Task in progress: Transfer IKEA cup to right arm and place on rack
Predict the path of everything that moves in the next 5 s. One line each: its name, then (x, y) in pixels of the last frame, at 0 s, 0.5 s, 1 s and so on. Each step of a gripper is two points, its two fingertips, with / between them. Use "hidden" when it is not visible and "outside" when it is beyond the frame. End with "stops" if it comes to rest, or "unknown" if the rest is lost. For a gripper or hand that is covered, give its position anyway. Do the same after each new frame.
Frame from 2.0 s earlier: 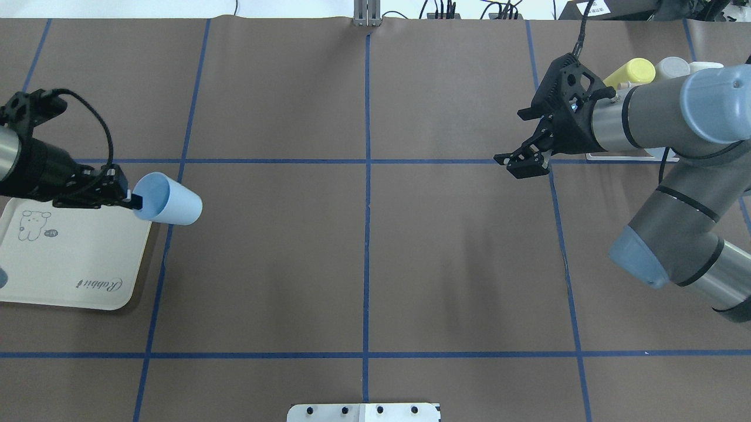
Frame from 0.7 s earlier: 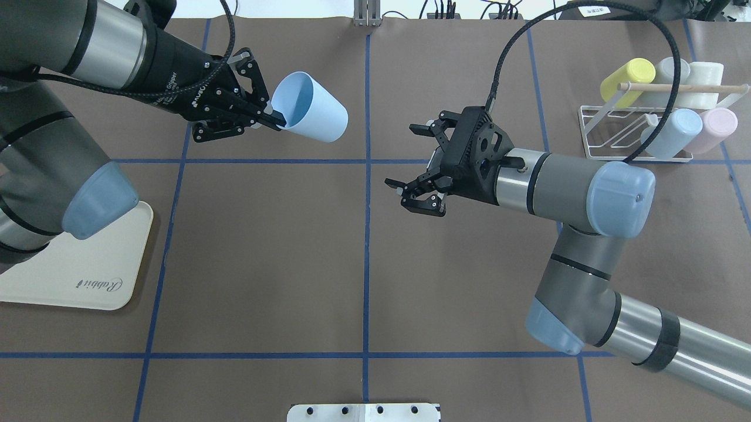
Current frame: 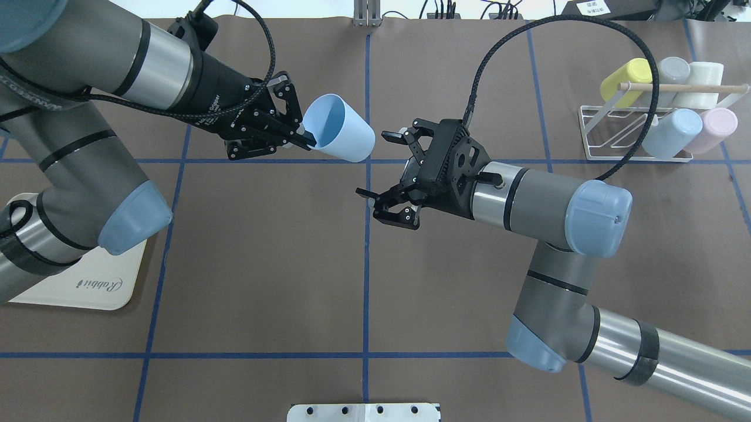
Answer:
light blue plastic cup: (339, 128) (346, 140) (356, 144) (361, 145) (364, 145) (366, 145) (376, 141) (443, 112) (518, 100) (598, 92) (662, 85)
robot's left gripper: (310, 141)/(311, 140) (321, 157)/(321, 157) (330, 158)/(331, 157) (332, 157)/(333, 156) (332, 157)/(333, 156) (319, 164)/(341, 143) (256, 151)/(295, 116) (183, 161)/(221, 143) (122, 165)/(162, 160) (65, 154)/(110, 159) (63, 153)/(107, 159)
robot's right gripper: (360, 190)/(383, 138) (356, 186)/(380, 134) (357, 178)/(379, 131) (355, 181)/(377, 134) (355, 177)/(375, 136) (361, 174)/(379, 138) (392, 160)/(410, 126) (447, 143)/(463, 107) (537, 123)/(544, 82) (627, 111)/(620, 72) (709, 91)/(686, 58)

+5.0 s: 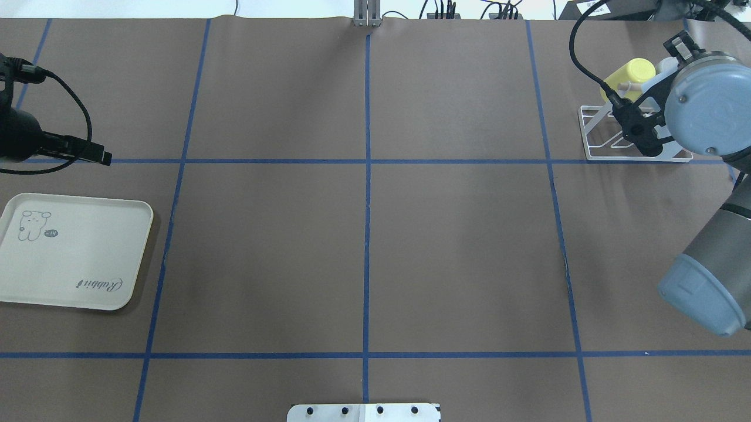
light blue plastic cup: (665, 84) (697, 72) (694, 80) (686, 83) (684, 87) (678, 95) hidden hidden (638, 129) stops
robot's left gripper: (63, 153)/(107, 159) (65, 154)/(109, 160) (67, 155)/(111, 161) (68, 156)/(112, 161) (68, 155)/(112, 161) (68, 155)/(112, 160) (69, 154)/(113, 160) (69, 154)/(114, 159) (66, 154)/(110, 159) (10, 136)/(58, 148) outside
robot's right gripper: (711, 89)/(687, 57) (721, 79)/(690, 52) (708, 89)/(679, 64) (705, 95)/(675, 71) (704, 100)/(674, 77) (699, 103)/(670, 82) (686, 110)/(657, 88) (680, 111)/(641, 80) (673, 90)/(639, 52) (660, 103)/(657, 50) (648, 114)/(673, 66)

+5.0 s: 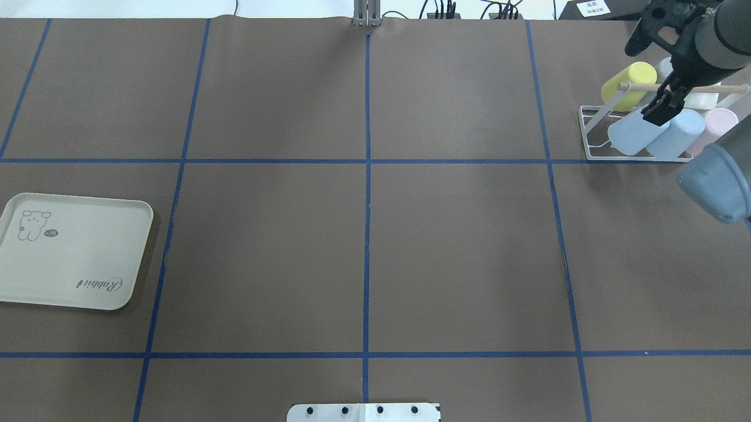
robot's right gripper: (648, 114)/(674, 66) (656, 109)/(689, 67) (693, 106)/(738, 78) outside outside outside outside outside outside outside outside

